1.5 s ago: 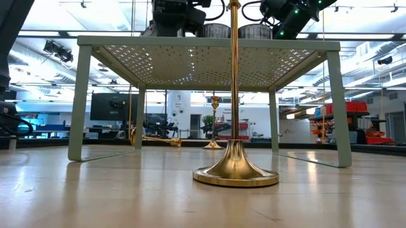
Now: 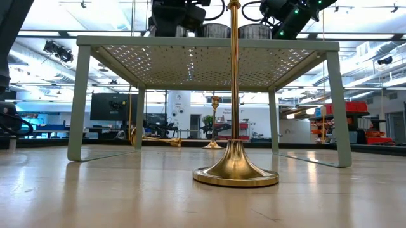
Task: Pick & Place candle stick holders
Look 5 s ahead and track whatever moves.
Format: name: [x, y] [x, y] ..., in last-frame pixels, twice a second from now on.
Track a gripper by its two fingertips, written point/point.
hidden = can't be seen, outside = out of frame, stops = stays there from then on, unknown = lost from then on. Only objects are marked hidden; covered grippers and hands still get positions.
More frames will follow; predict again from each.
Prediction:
robot's left gripper: [166, 70]/[170, 51] [166, 72]/[169, 55] [167, 71]/[169, 53] [165, 71]/[168, 53] [163, 72]/[164, 54] [170, 58]/[172, 37] [167, 44]/[168, 23] [162, 33]/[167, 29] [146, 58]/[147, 56] [143, 90]/[143, 95] [151, 106]/[149, 116]

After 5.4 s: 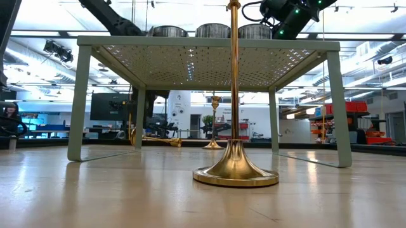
robot's left gripper: [151, 119]/[146, 130] [153, 124]/[150, 135] [157, 128]/[153, 139] [156, 130]/[150, 143] [159, 129]/[154, 140] [161, 143]/[159, 148] [158, 140]/[158, 145] [157, 142]/[156, 146] [154, 146]/[154, 147] [156, 149]/[156, 149] [151, 147]/[151, 147]
robot's right gripper: [250, 70]/[262, 74] [249, 70]/[262, 75] [249, 69]/[262, 75] [249, 69]/[262, 75] [249, 69]/[262, 74] [248, 69]/[261, 74] [248, 68]/[261, 73] [248, 68]/[260, 73] [247, 68]/[260, 74] [243, 76]/[256, 80] [243, 77]/[256, 81]

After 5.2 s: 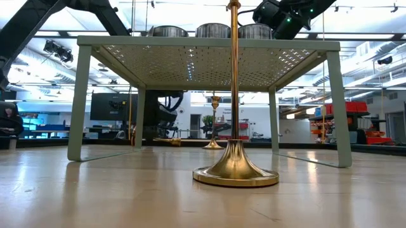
brass candlestick holder: [156, 139] [156, 139] [156, 139] [156, 139] [156, 139] [156, 139] [156, 139] [153, 135] [158, 91] [152, 28] [135, 12]
robot's left gripper: [151, 144]/[152, 144] [150, 140]/[149, 141] [155, 135]/[155, 137] [158, 132]/[159, 142] [158, 140]/[160, 148] [153, 147]/[155, 151] [153, 150]/[154, 151] [156, 142]/[156, 142] [164, 100]/[165, 100] [163, 37]/[164, 37] outside

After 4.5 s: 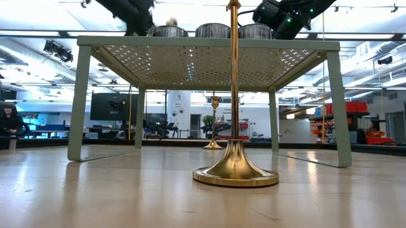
brass candlestick holder: [152, 28] [135, 12] [128, 3] [137, 3] [153, 5] [183, 6] [206, 9] [209, 10] [211, 12] [213, 14] [215, 14]
robot's left gripper: [163, 37]/[164, 37] outside outside outside outside outside outside outside outside outside [241, 4]/[241, 3]
robot's right gripper: [244, 78]/[257, 82] [241, 76]/[254, 80] [229, 62]/[241, 70] [223, 50]/[232, 63] stops

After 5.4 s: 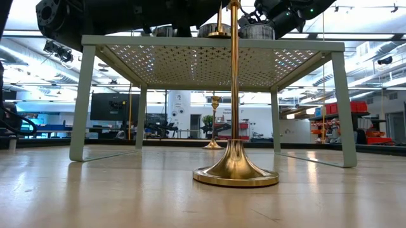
robot's left gripper: [241, 5]/[242, 1] [248, 6]/[249, 2] [242, 6]/outside outside outside outside [143, 23]/[147, 19] [137, 43]/[142, 39] [140, 69]/[143, 67] [142, 84]/[145, 83] [155, 90]/[159, 89]

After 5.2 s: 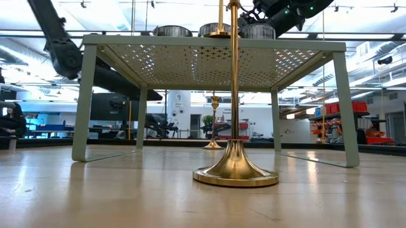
robot's left gripper: [161, 99]/[164, 99] [179, 111]/[183, 110] [197, 117]/[198, 116] [206, 120]/[208, 119] [211, 127]/[213, 126] [218, 124]/[221, 123] [217, 122]/[220, 121] [214, 125]/[218, 124] [215, 122]/[220, 120] [220, 117]/[223, 116] [221, 116]/[222, 115]
robot's right gripper: [222, 51]/[233, 63] [222, 51]/[232, 63] [223, 52]/[232, 63] [223, 53]/[232, 62] [224, 59]/[232, 67] [225, 65]/[235, 73] stops

